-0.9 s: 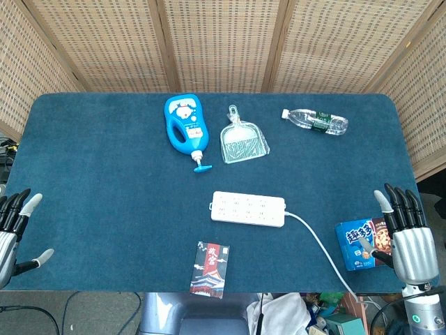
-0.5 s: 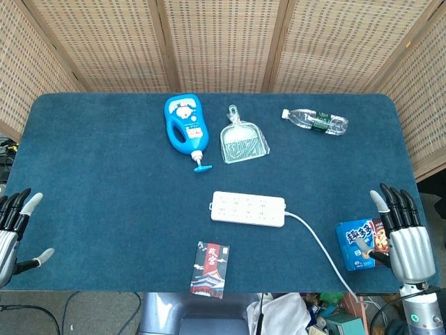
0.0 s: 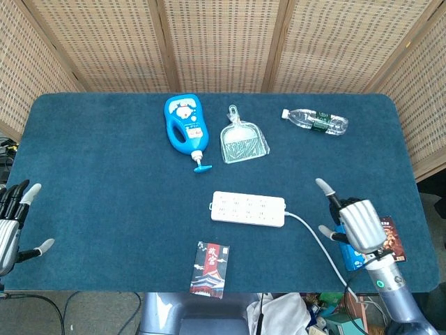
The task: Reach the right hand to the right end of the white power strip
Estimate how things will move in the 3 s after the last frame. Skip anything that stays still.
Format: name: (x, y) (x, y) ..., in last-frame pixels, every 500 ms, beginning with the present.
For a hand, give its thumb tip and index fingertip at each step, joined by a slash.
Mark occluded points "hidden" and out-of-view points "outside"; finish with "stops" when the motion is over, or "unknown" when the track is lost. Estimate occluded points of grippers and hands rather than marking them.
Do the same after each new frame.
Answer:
right robot hand: (321, 227)/(317, 180) (294, 213)/(279, 195) (289, 217)/(278, 206) (287, 218)/(276, 209) (285, 218)/(274, 209) (283, 218)/(273, 209) (280, 214)/(269, 205)

